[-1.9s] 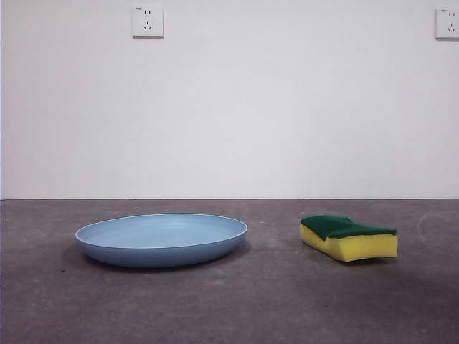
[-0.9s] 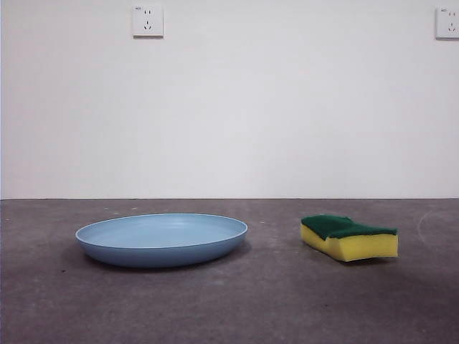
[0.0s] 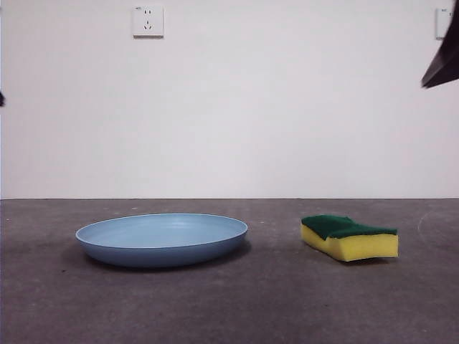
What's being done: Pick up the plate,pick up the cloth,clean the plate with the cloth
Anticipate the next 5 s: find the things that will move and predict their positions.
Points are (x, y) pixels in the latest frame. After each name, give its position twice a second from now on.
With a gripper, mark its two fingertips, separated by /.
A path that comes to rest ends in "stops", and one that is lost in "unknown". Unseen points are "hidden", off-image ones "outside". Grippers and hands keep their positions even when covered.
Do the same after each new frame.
blue plate: (161, 239) (161, 239) (161, 239) (165, 239) (165, 170) (159, 127) (160, 124) (223, 144) (251, 156) (258, 154) (261, 151)
yellow and green sponge: (349, 238) (349, 238) (349, 238) (349, 238) (349, 238) (349, 238) (342, 237) (286, 133) (264, 150) (278, 150) (311, 147)
left gripper: (4, 105)/(0, 118) (72, 134)/(47, 149) (110, 195)/(74, 209) (111, 232)/(95, 237) (111, 159)/(105, 160) (105, 112)/(100, 113) (106, 108)/(101, 109) (164, 123)/(159, 123) (188, 128)/(182, 128) (192, 126)/(186, 127) (193, 125)/(187, 125)
right gripper: (423, 86)/(458, 102) (387, 98)/(434, 117) (372, 103)/(425, 123) (370, 102)/(422, 123) (344, 135)/(393, 148) (329, 209)/(369, 209) (335, 241)/(348, 234) (279, 138)/(291, 132) (257, 157)/(270, 149) (273, 157)/(286, 149) (304, 154)/(316, 146)

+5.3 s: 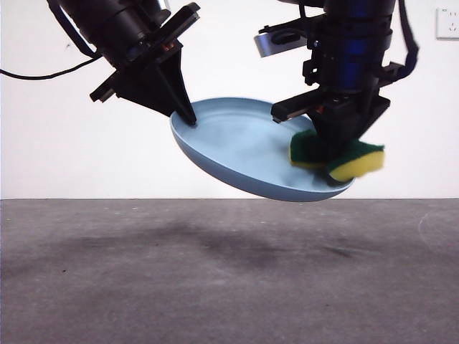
blue plate: (262, 150) (226, 164) (175, 208) (158, 234) stops
yellow and green sponge: (336, 156) (279, 136) (287, 74) (329, 41) (335, 127) (326, 226) (331, 237) stops
left gripper: (194, 124)/(187, 125) (165, 137)/(159, 136) (122, 186)/(117, 185) (114, 223)/(87, 223) (95, 122)/(57, 122) (70, 1)/(32, 0) outside outside outside (37, 44)/(0, 53) (26, 35)/(0, 45)
right gripper: (328, 163)/(339, 156) (272, 142)/(283, 136) (279, 79)/(291, 73) (322, 44)/(335, 38) (330, 130)/(342, 124) (315, 229)/(341, 223) (308, 206)/(365, 204) (338, 88)/(361, 92) outside (437, 27)/(458, 38) (438, 30)/(458, 40)

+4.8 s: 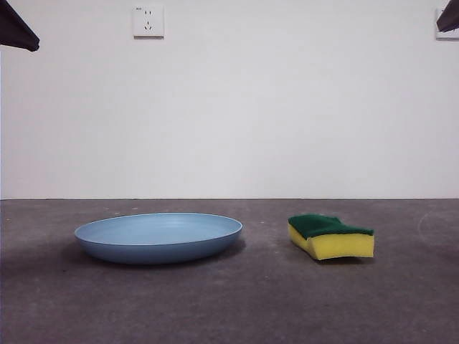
left gripper: (37, 49)/(0, 59) (12, 18)/(0, 27) outside outside outside outside outside outside outside outside outside

